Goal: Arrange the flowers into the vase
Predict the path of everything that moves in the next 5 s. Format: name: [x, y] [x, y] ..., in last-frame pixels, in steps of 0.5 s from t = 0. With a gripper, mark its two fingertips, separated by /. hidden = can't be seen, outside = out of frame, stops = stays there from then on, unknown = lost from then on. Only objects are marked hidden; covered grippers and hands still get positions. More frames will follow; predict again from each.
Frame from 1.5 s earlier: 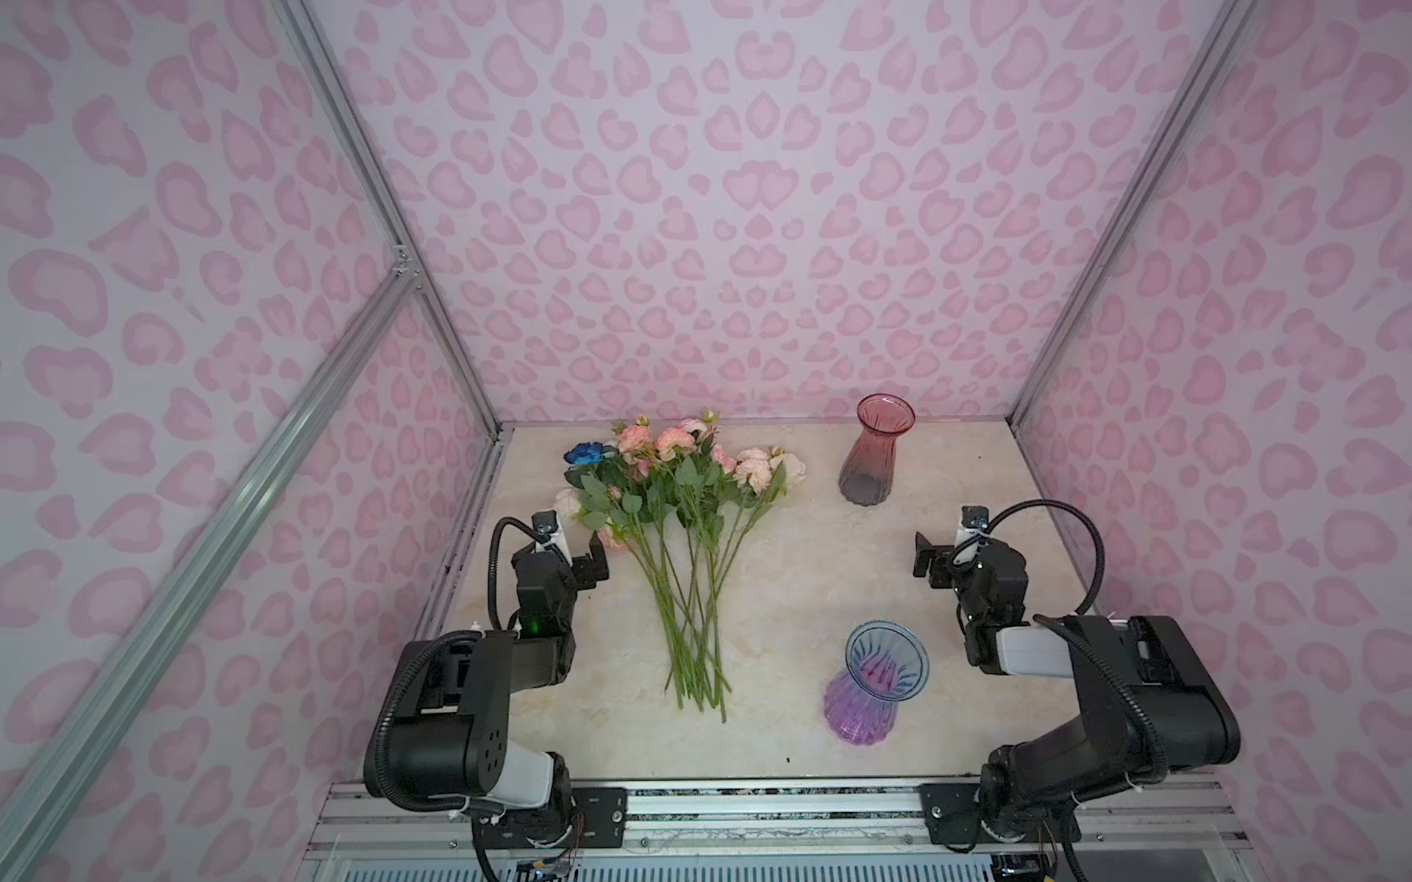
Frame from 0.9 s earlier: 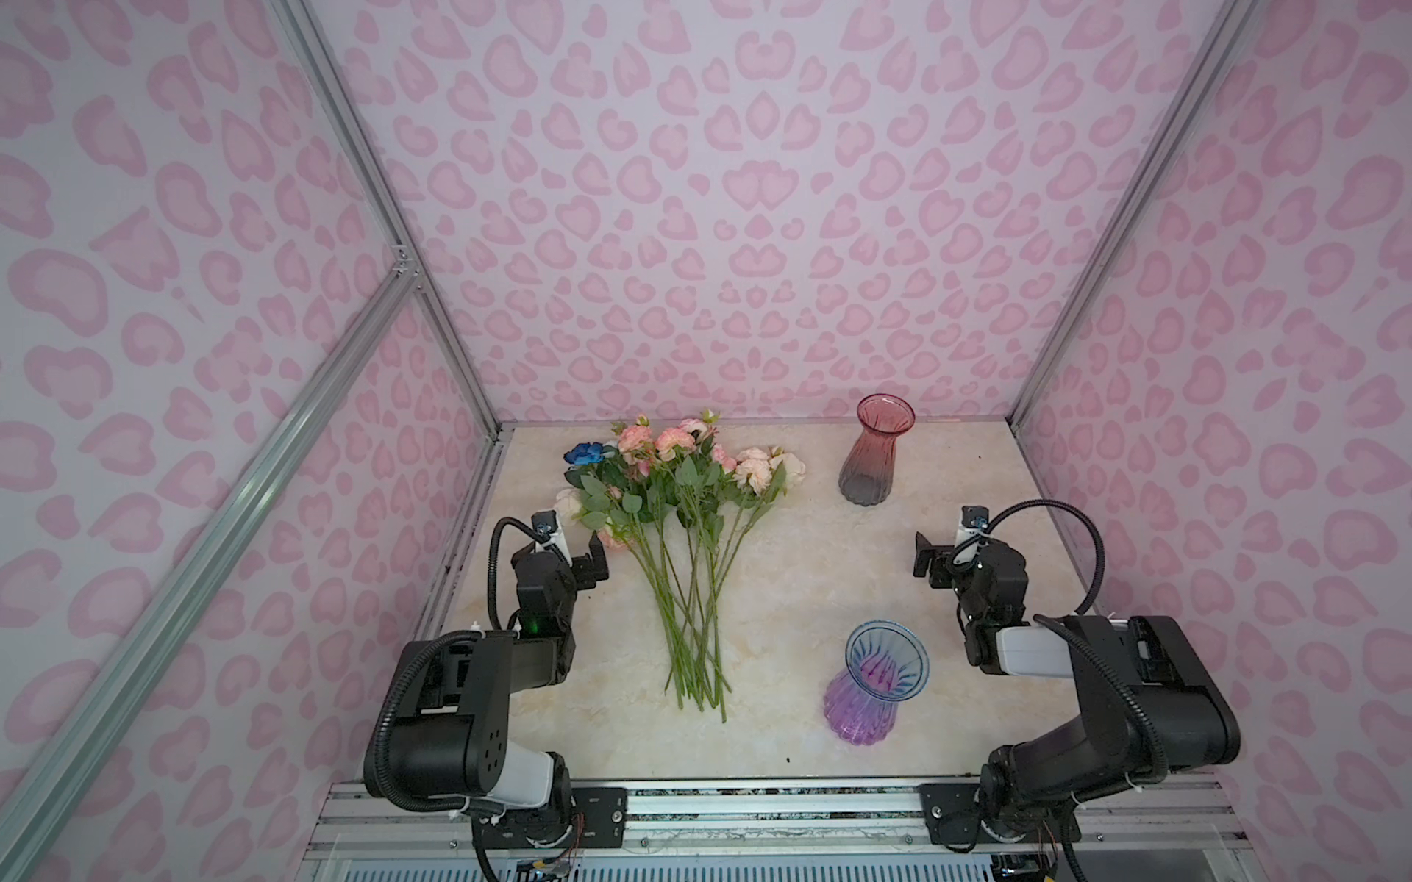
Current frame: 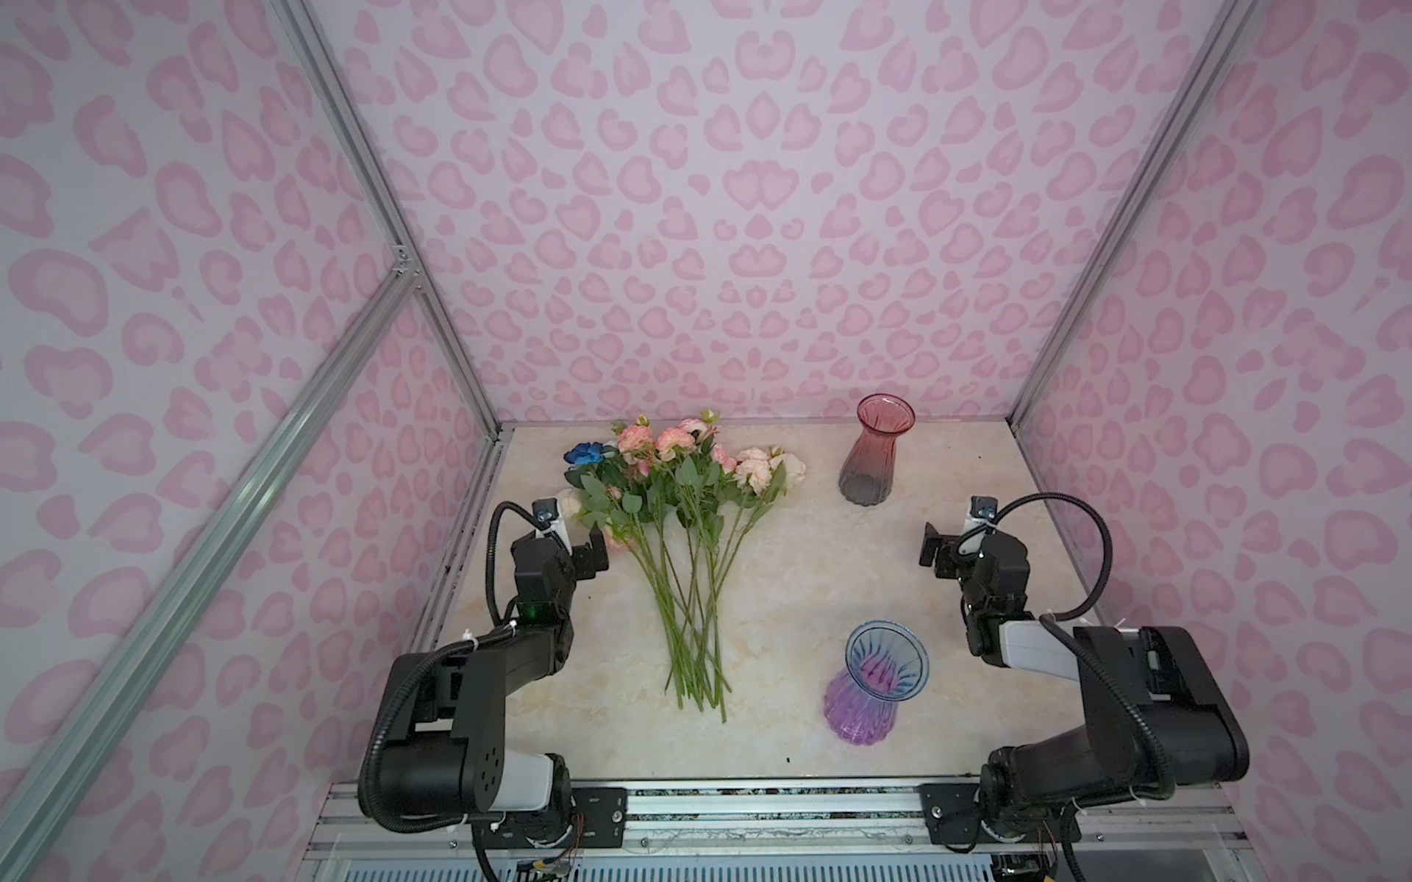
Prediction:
blue and purple glass vase: [876, 681] [876, 681] [876, 681] [876, 681] [876, 681] [876, 680] [876, 679] [865, 672] [859, 672] [865, 662] [852, 614]
robot's left gripper: [543, 529]/[597, 524] [496, 465]/[560, 442] [559, 528]/[599, 500] [597, 559]/[626, 539] [613, 582]/[641, 564] stops
robot's right gripper: [929, 524]/[986, 527] [958, 434]/[1019, 455] [974, 499]/[1013, 524] [954, 502]/[974, 504] [933, 613]/[960, 615] [908, 633]/[936, 632] [898, 651]/[918, 650] [890, 646]/[899, 646] [882, 649]/[888, 648] [889, 646]/[895, 646] [878, 600]/[883, 601]

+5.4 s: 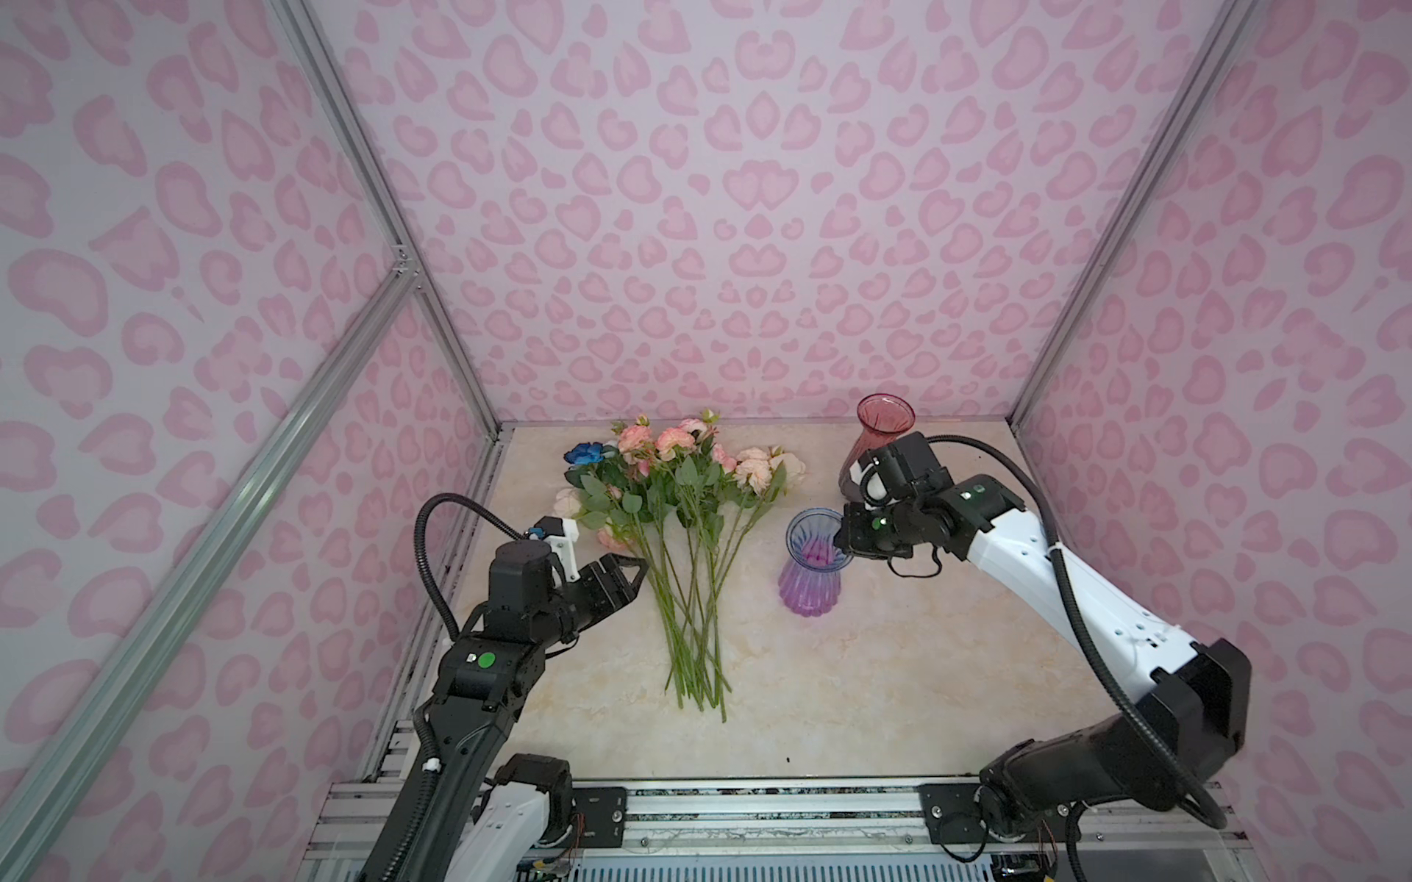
blue and purple glass vase: [814, 562] [801, 534] stops
robot's left gripper: [616, 584]/[645, 564] [615, 581]/[646, 562] [619, 579]/[649, 560] [618, 580]/[651, 560] [598, 590]/[632, 571] [587, 620]/[619, 598] [588, 630]/[620, 608] [592, 627]/[624, 605] [639, 585]/[663, 574] [698, 558]/[723, 551] [711, 561]/[713, 560]
robot's right gripper: [835, 540]/[840, 541] [820, 509]/[825, 510] [817, 519]/[821, 520] [818, 505]/[837, 507] [790, 483]/[810, 478] [691, 529]/[707, 521] [690, 535]/[706, 529] [698, 538]/[712, 533] [710, 488]/[727, 483] [806, 502]/[826, 498] [822, 509]/[841, 507]

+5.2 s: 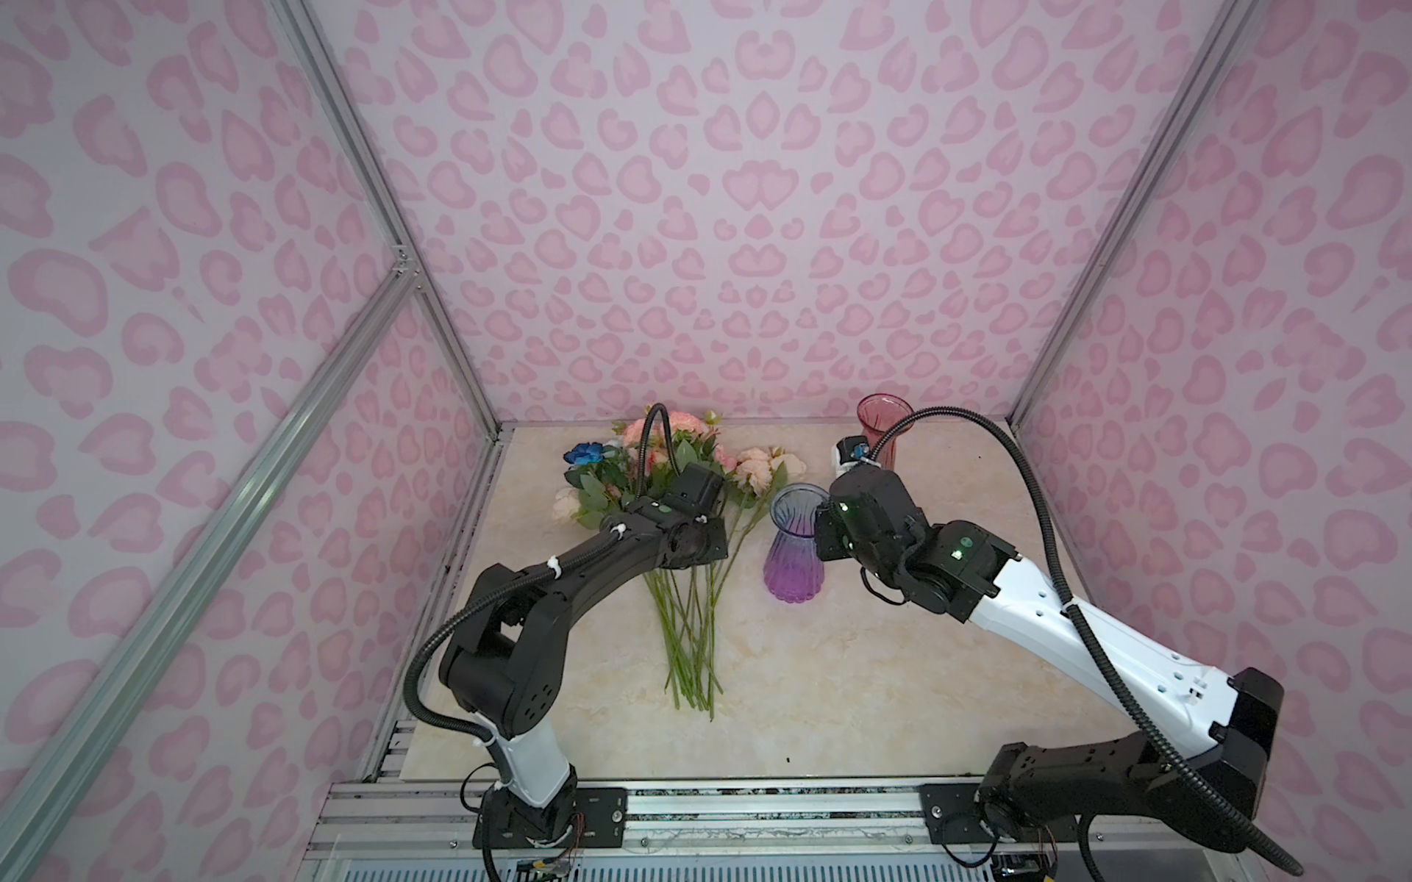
coral flower stem: [688, 549] [669, 461] [656, 421] [655, 422] [683, 397] [777, 280] [824, 249] [825, 295] [808, 379] [812, 406] [812, 408]
robot's left gripper: [706, 548]/[709, 547] [695, 493]/[698, 493] [689, 486]/[692, 486] [689, 487]/[693, 487] [647, 500]/[692, 507] [617, 540]/[664, 546] [622, 546]/[669, 551] [624, 552]/[670, 556] stops
robot's right gripper: [820, 509]/[838, 507] [797, 505]/[822, 499] [689, 552]/[709, 534] [677, 550]/[679, 548] [700, 519]/[702, 518] [776, 430]/[778, 429] [809, 408]/[811, 407] [805, 436]/[807, 435] [793, 479]/[800, 477] [788, 494]/[796, 492] [796, 491]/[807, 488]

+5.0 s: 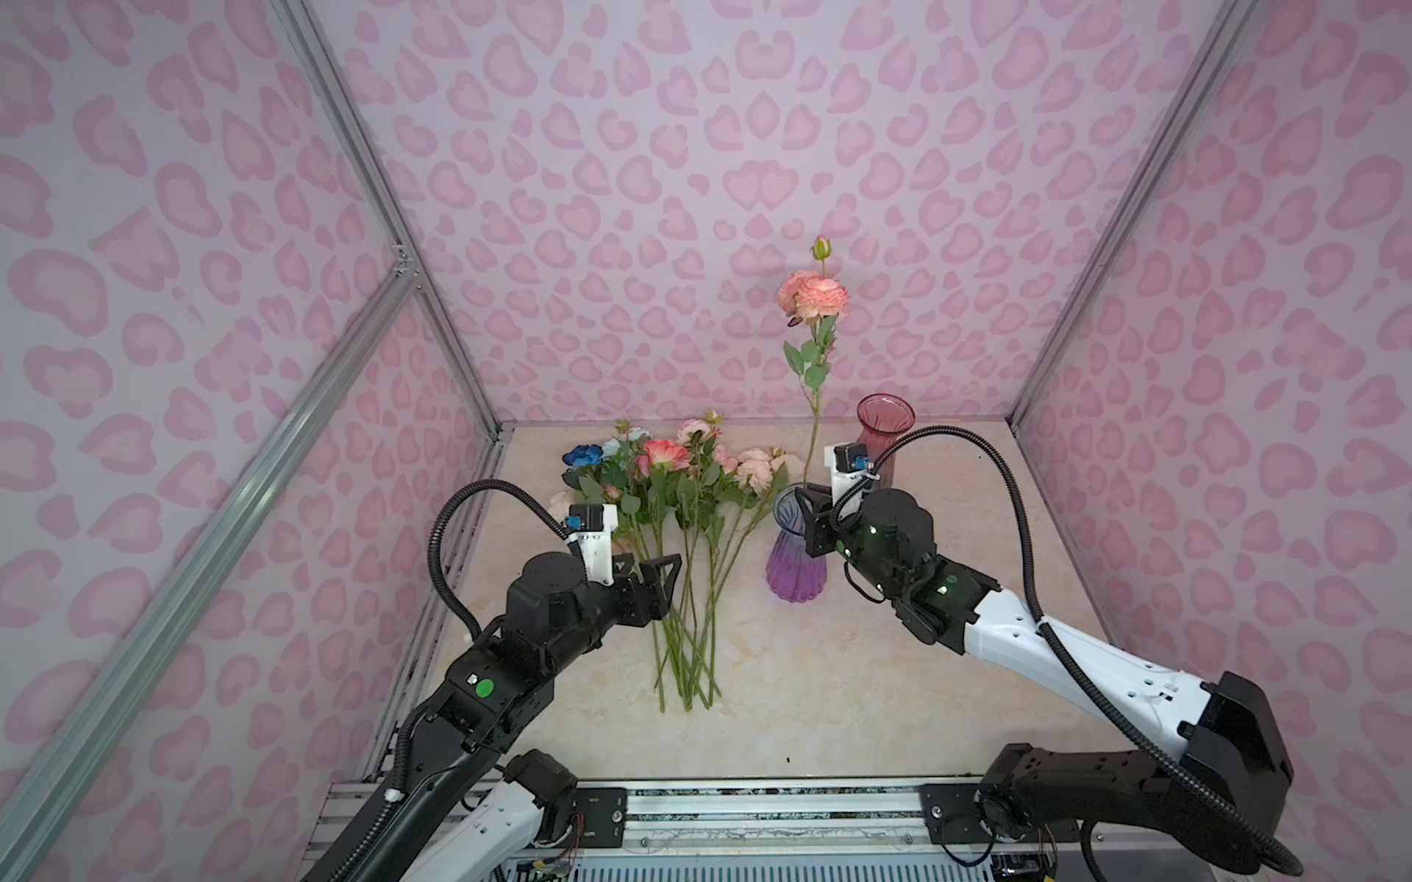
light pink flower stem: [699, 549] [699, 549] [699, 549] [698, 545] [692, 522] [683, 502] [696, 500] [696, 499] [696, 463] [765, 375] [875, 281]
robot's left gripper: [634, 556]/[679, 558] [666, 543]/[693, 541] [690, 535]/[710, 535] [693, 539]/[695, 539] [689, 518]/[692, 519] [684, 522]/[687, 522] [696, 535]/[698, 536] [697, 538]/[700, 539] [643, 536]/[685, 545] [600, 571]/[646, 564] [603, 579]/[648, 570]
robot's right gripper: [796, 491]/[807, 488] [836, 509]/[854, 505] [849, 544]/[867, 539] [864, 544]/[883, 540] [863, 542]/[882, 538] [784, 530]/[808, 518] [690, 498]/[712, 488] [681, 495]/[684, 494] [680, 464]/[683, 463] [721, 411]/[724, 410] [857, 340]/[861, 339]

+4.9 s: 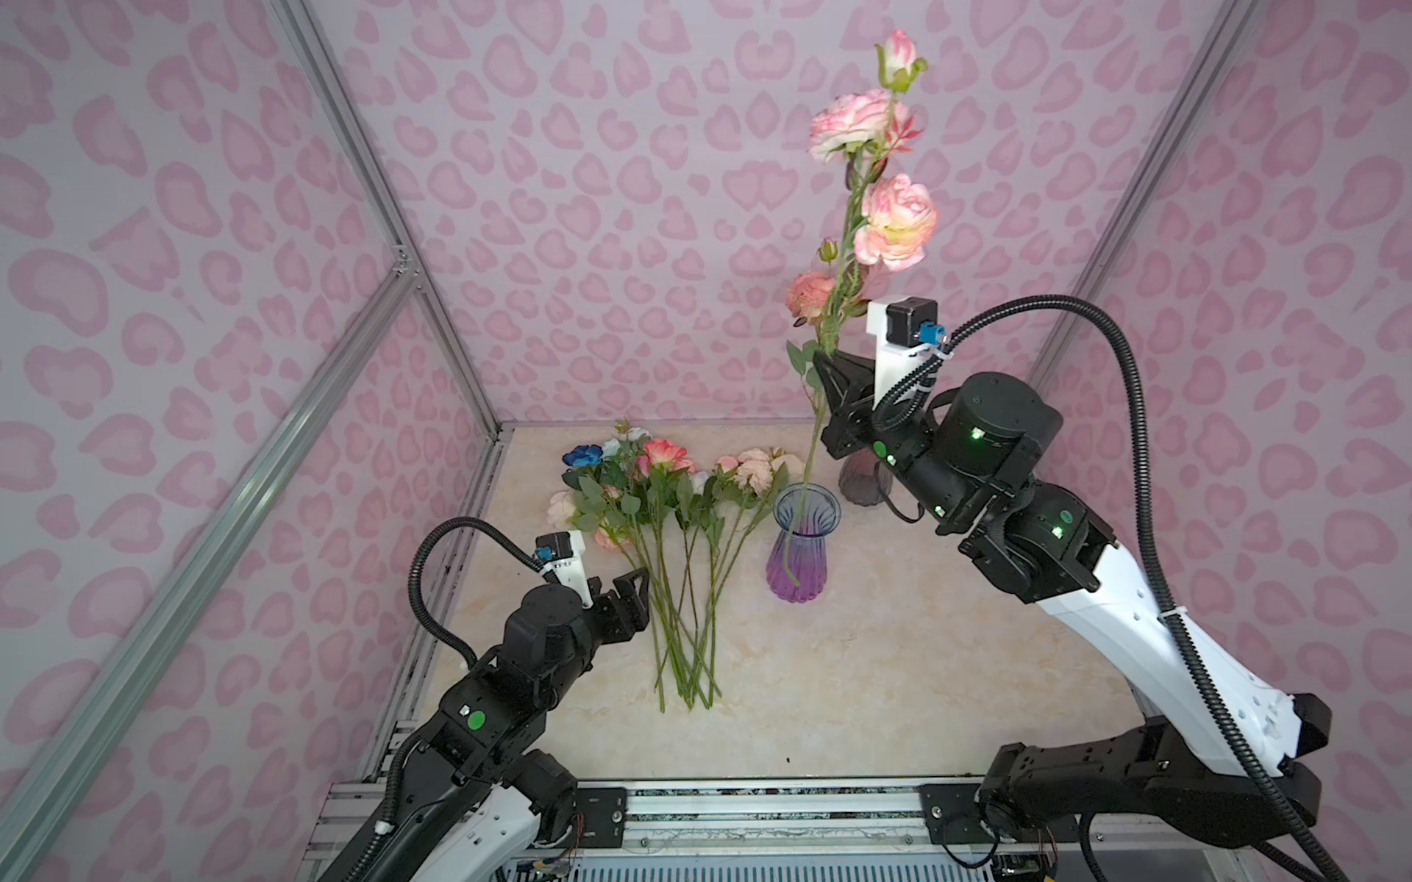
light pink flower stem: [847, 293] [950, 246] [941, 291] [892, 369] [869, 407] stops
robot's left gripper: [601, 579]/[646, 570] [610, 577]/[655, 569] [614, 583]/[658, 576] [623, 584]/[667, 577] [633, 586]/[675, 580] [637, 581]/[679, 574] [621, 556]/[666, 547] [607, 530]/[629, 520] [687, 538]/[706, 534] [735, 539]/[749, 538] [734, 529]/[751, 529]
robot's right gripper: [819, 355]/[823, 353] [916, 302]/[920, 301] [869, 386]/[877, 386] [830, 442]/[844, 441] [824, 452]/[844, 452] [830, 457]/[863, 458] [843, 473]/[878, 474] [864, 497]/[892, 496] [867, 514]/[895, 512] stops

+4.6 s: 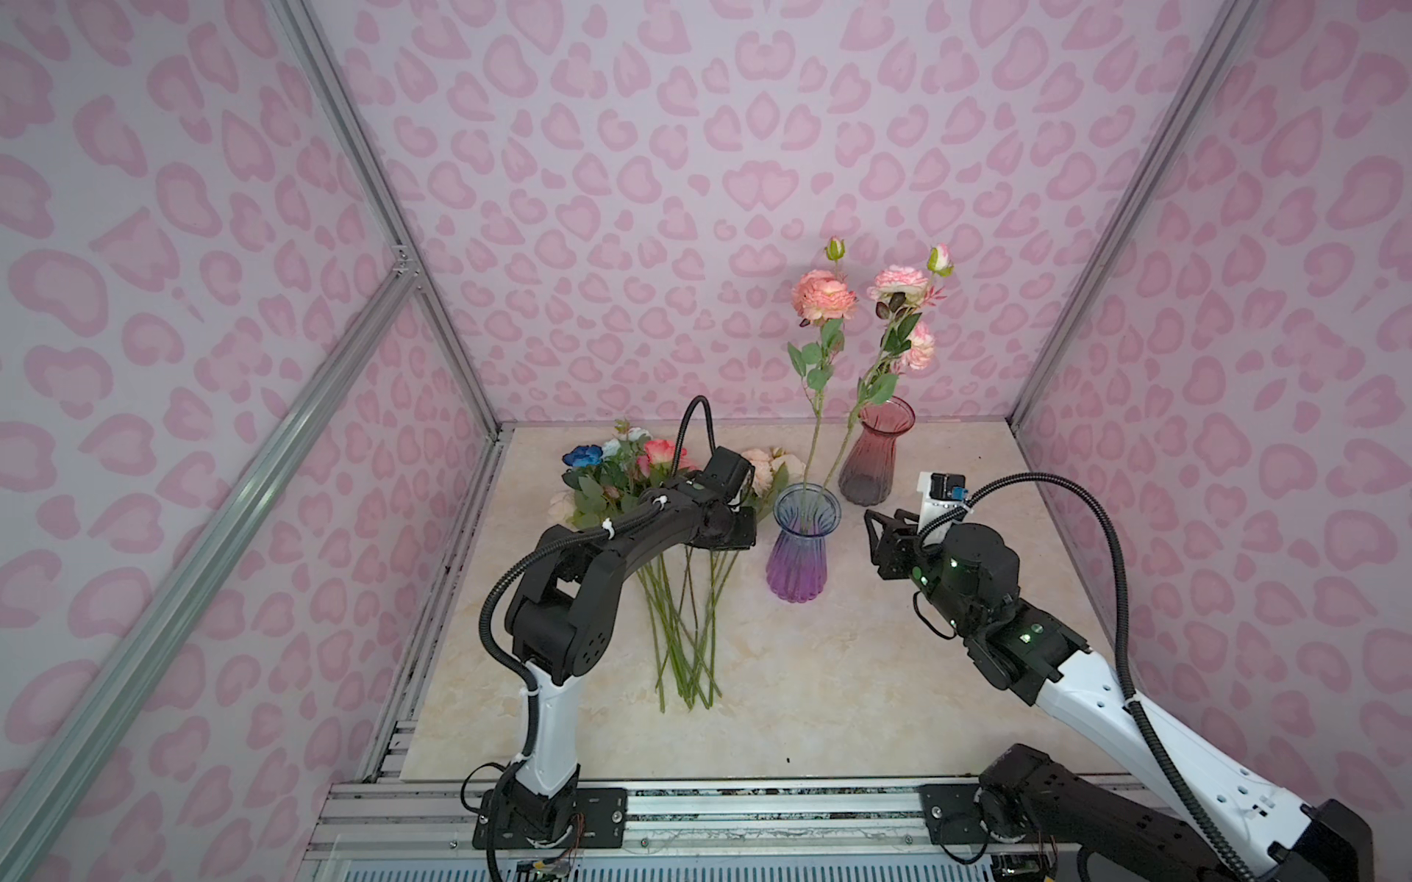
cream flower stem: [735, 558] [735, 545] [735, 533] [725, 518] [675, 495] [642, 469] [672, 428] [686, 363] [729, 322] [772, 370] [797, 415]
robot's left gripper: [736, 539]/[750, 538] [732, 529]/[748, 529] [735, 538]/[737, 538] [716, 512]/[719, 512] [643, 493]/[646, 493] [639, 492]/[642, 492] [670, 463]/[673, 464] [704, 408]/[707, 409] [748, 367]/[752, 368] [772, 402]/[775, 403] [779, 436]/[790, 439]
robot's right gripper: [867, 513]/[895, 513] [865, 512]/[893, 512] [870, 509]/[899, 509] [868, 509]/[896, 509] [852, 506]/[879, 504] [812, 510]/[840, 501] [767, 531]/[796, 508] [825, 536]/[869, 518] [918, 517]/[962, 523] [907, 523]/[950, 527] [899, 526]/[941, 530]

